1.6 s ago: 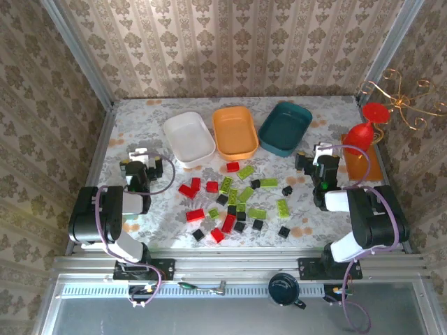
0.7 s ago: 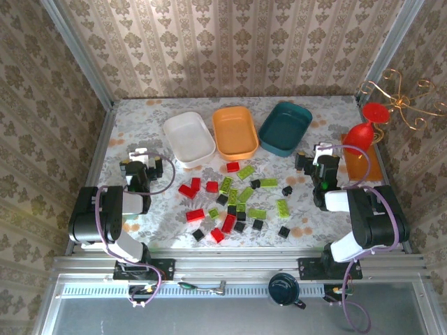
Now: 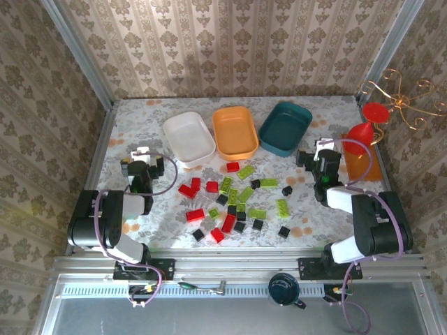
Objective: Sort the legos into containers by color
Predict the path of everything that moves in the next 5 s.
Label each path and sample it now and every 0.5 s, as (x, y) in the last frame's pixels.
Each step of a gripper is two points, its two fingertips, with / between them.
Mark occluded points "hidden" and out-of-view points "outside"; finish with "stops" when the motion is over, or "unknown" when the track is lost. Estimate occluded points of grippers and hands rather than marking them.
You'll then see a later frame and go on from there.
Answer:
teal container: (285, 129) (285, 129) (285, 129) (285, 129) (285, 129) (285, 129) (285, 129) (285, 130) (283, 134) (282, 137) (281, 140)
robot's left gripper: (130, 158)/(155, 156) (112, 148)/(137, 138) (118, 156)/(133, 140) (135, 157)/(148, 145) (164, 176)/(183, 171) (169, 182)/(189, 177) (172, 183)/(192, 180) (170, 186)/(191, 183) (171, 186)/(191, 183) (170, 186)/(192, 183) (163, 197)/(185, 193)
robot's right gripper: (304, 151)/(329, 153) (319, 141)/(342, 154) (293, 163)/(314, 174) (278, 186)/(297, 189) (279, 192)/(295, 193) (278, 190)/(287, 190) (272, 143)/(280, 144) (275, 136)/(283, 137) (271, 154)/(279, 154) (268, 146)/(282, 147) (262, 152)/(281, 152)

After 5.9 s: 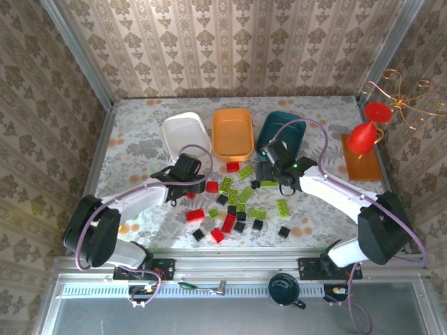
long green lego brick: (282, 208) (282, 208) (282, 208) (282, 208) (282, 208) (282, 208) (282, 208) hidden hidden hidden (227, 137)
robot's left gripper: (183, 180)/(200, 182) (188, 180)/(201, 182) (193, 176)/(201, 177) (176, 137)/(183, 136) (179, 138)/(190, 137) (183, 131)/(207, 129) (181, 179)/(204, 179) (172, 186)/(195, 184) (165, 192)/(188, 189) (162, 198)/(185, 195) (162, 198)/(185, 195)
robot's right gripper: (262, 170)/(281, 170) (264, 168)/(284, 168) (266, 167)/(286, 167) (268, 172)/(288, 172) (271, 175)/(292, 175) (275, 192)/(293, 193) (275, 208)/(290, 208) (269, 193)/(276, 192) (230, 142)/(237, 142) (226, 132)/(234, 132) (232, 142)/(249, 141)

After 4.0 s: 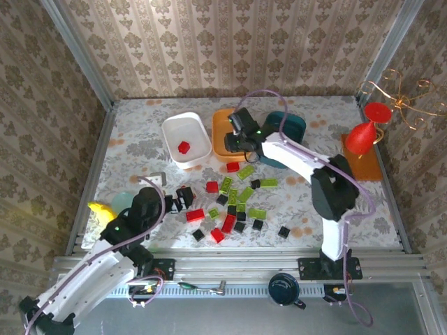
black lego brick: (284, 232) (284, 232) (284, 232) (284, 232) (284, 232) hidden hidden hidden hidden hidden (272, 136)
robot's left gripper: (165, 192)/(188, 189) (162, 198)/(185, 195) (162, 198)/(185, 195) (164, 198)/(187, 195) (166, 199)/(188, 195) (165, 198)/(188, 194) (165, 199)/(187, 195) (166, 201)/(188, 197) (167, 201)/(189, 197) (167, 198)/(189, 195) (174, 196)/(197, 194)
robot's right gripper: (230, 143)/(237, 142) (226, 132)/(234, 132) (232, 141)/(249, 140) (268, 206)/(287, 206) (278, 229)/(297, 232) (277, 233)/(293, 234) (270, 210)/(278, 210) (275, 135)/(282, 137) (269, 136)/(283, 140) (258, 142)/(276, 145) (260, 165)/(278, 167)

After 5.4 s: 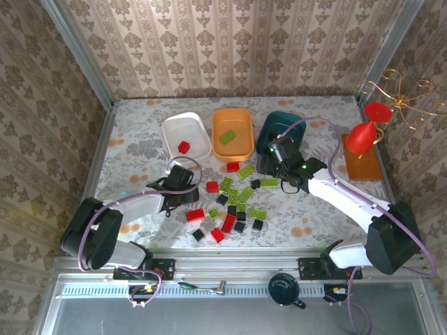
long red lego brick: hidden (182, 193) (180, 152) hidden (195, 137) stops
robot's left gripper: (175, 194)/(193, 192) (177, 195)/(184, 194) (177, 163)/(184, 161) (188, 132)/(195, 130) (183, 133)/(202, 130) (187, 173)/(210, 173) (179, 187)/(201, 186) (177, 192)/(199, 190) (176, 194)/(198, 192) stops
robot's right gripper: (262, 163)/(280, 166) (263, 166)/(281, 168) (265, 168)/(283, 171) (268, 171)/(286, 174) (268, 175)/(287, 178) (254, 195)/(271, 194) (252, 213)/(267, 210) (251, 230)/(267, 225) (252, 226)/(267, 223) (256, 224)/(266, 222) (268, 189)/(276, 189)

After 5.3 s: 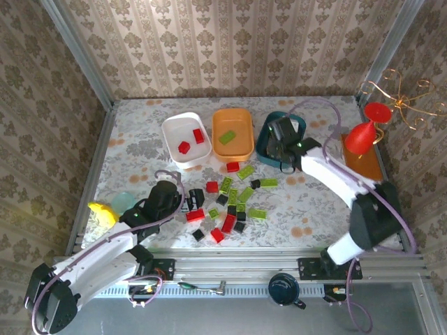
small red lego brick: (212, 186) (212, 186) (212, 186) (212, 186) hidden hidden hidden hidden (186, 137) stops
robot's left gripper: (177, 194)/(200, 192) (175, 196)/(197, 194) (170, 189)/(194, 189) (183, 199)/(206, 203) (204, 182)/(220, 186) (203, 183)/(214, 185) (191, 161)/(201, 161) (180, 135)/(189, 134) (179, 133)/(194, 130) (185, 151)/(207, 149) (188, 183)/(210, 184)
robot's right gripper: (275, 146)/(282, 148) (273, 138)/(287, 142) (252, 154)/(270, 155) (255, 185)/(273, 184) (259, 184)/(278, 184) (262, 183)/(281, 183) (262, 183)/(281, 183) (262, 184)/(281, 184) (262, 186)/(281, 186) (254, 198)/(272, 197) (249, 186)/(266, 185)

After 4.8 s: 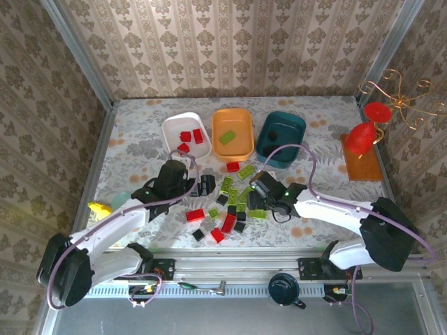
robot's left gripper: (189, 179)/(211, 179) (183, 188)/(205, 188) (180, 191)/(202, 190) (179, 191)/(201, 190) (177, 192)/(199, 191) (174, 195)/(196, 193) (173, 198)/(195, 195) (180, 222)/(201, 224) (182, 218)/(203, 221) (188, 232)/(205, 237) (191, 232)/(203, 236)
robot's right gripper: (252, 199)/(270, 197) (248, 179)/(264, 177) (250, 182)/(262, 180) (254, 174)/(261, 173) (278, 136)/(285, 137) (271, 134)/(288, 136) (252, 176)/(270, 174) (259, 198)/(277, 195) stops

